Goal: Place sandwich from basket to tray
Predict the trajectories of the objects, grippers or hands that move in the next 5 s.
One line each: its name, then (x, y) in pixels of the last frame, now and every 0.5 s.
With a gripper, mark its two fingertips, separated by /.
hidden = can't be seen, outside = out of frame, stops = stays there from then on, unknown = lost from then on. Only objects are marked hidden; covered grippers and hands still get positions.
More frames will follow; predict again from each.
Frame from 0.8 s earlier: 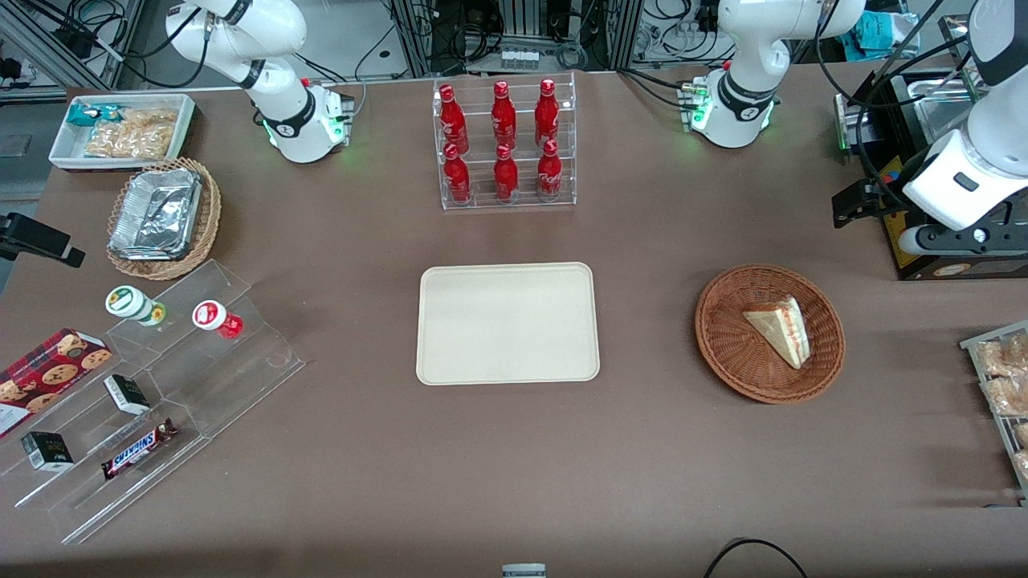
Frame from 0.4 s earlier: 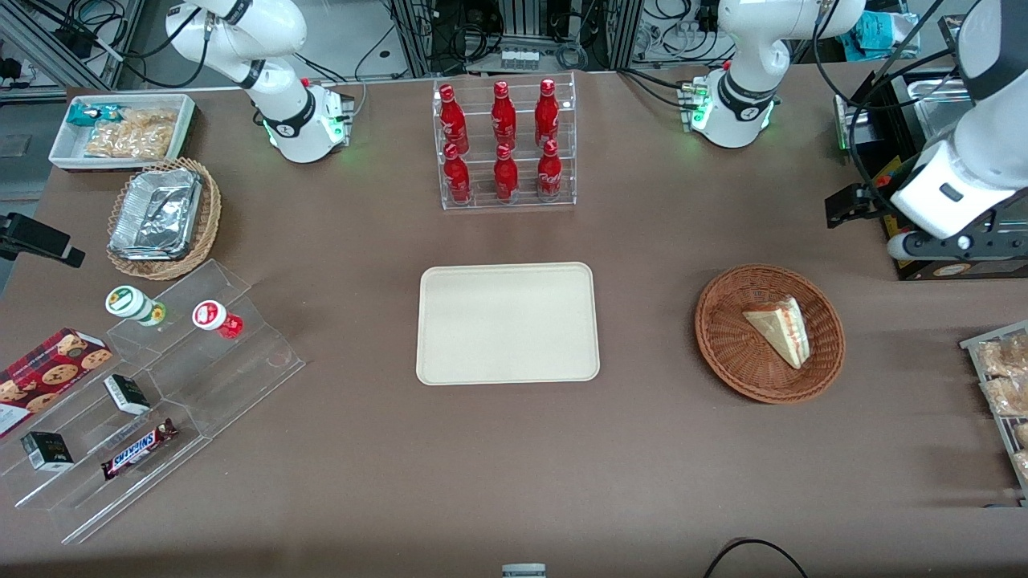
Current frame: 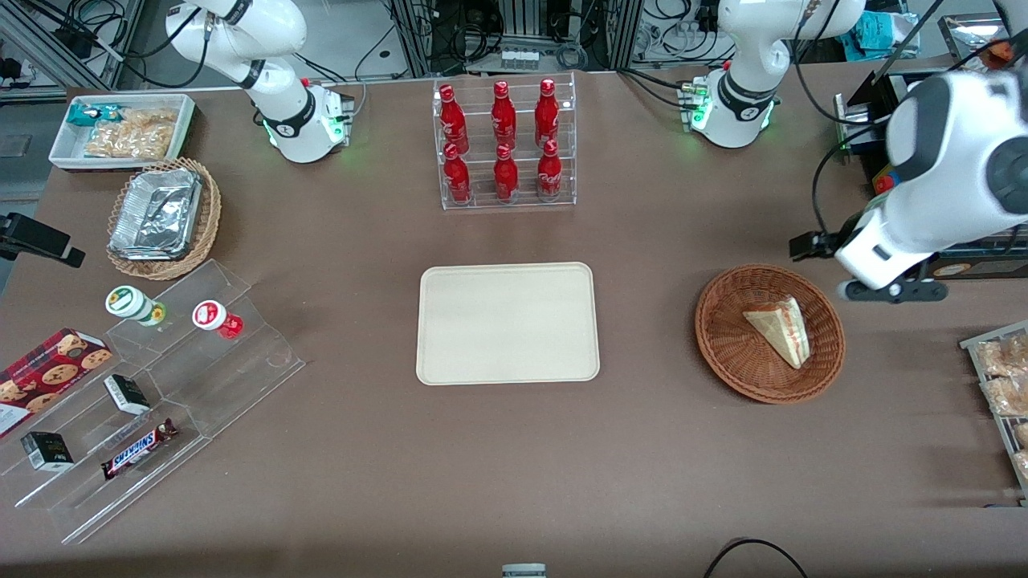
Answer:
triangular sandwich: (781, 331) (781, 331) (781, 331) (781, 331) (779, 332) (741, 321) (656, 336) (563, 333) (517, 326) stops
gripper: (797, 256)/(853, 255) (778, 286)/(824, 282) (779, 314)/(812, 288) (772, 330)/(797, 301) (772, 325)/(782, 314) (739, 307)/(745, 303) (647, 312)/(654, 310) (557, 314)/(564, 312) (513, 305)/(520, 304) (505, 307)/(515, 306) (487, 311)/(526, 302)

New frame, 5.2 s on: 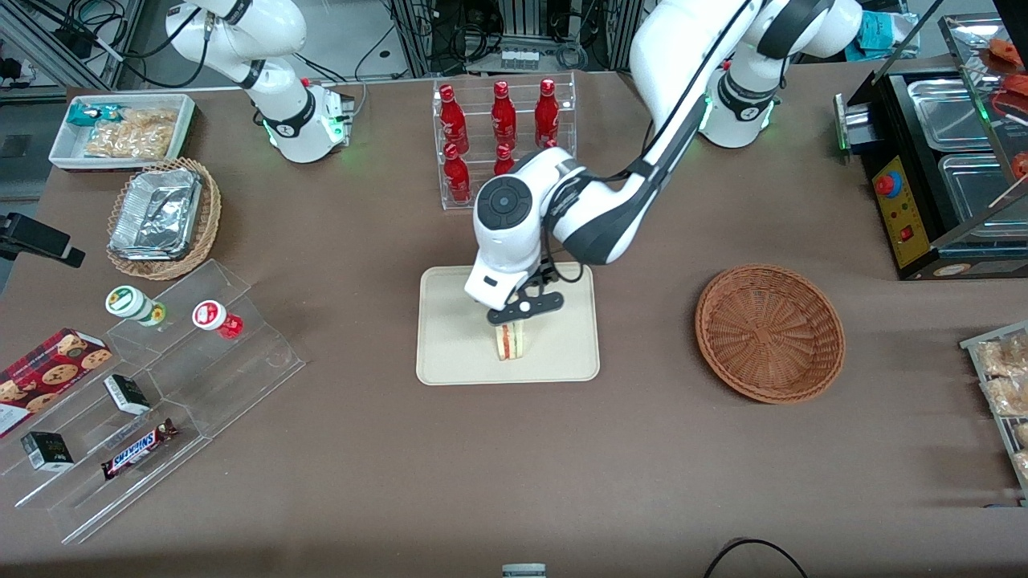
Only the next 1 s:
gripper: (494, 301)/(539, 289) (572, 311)/(618, 295) (665, 290)/(717, 280)

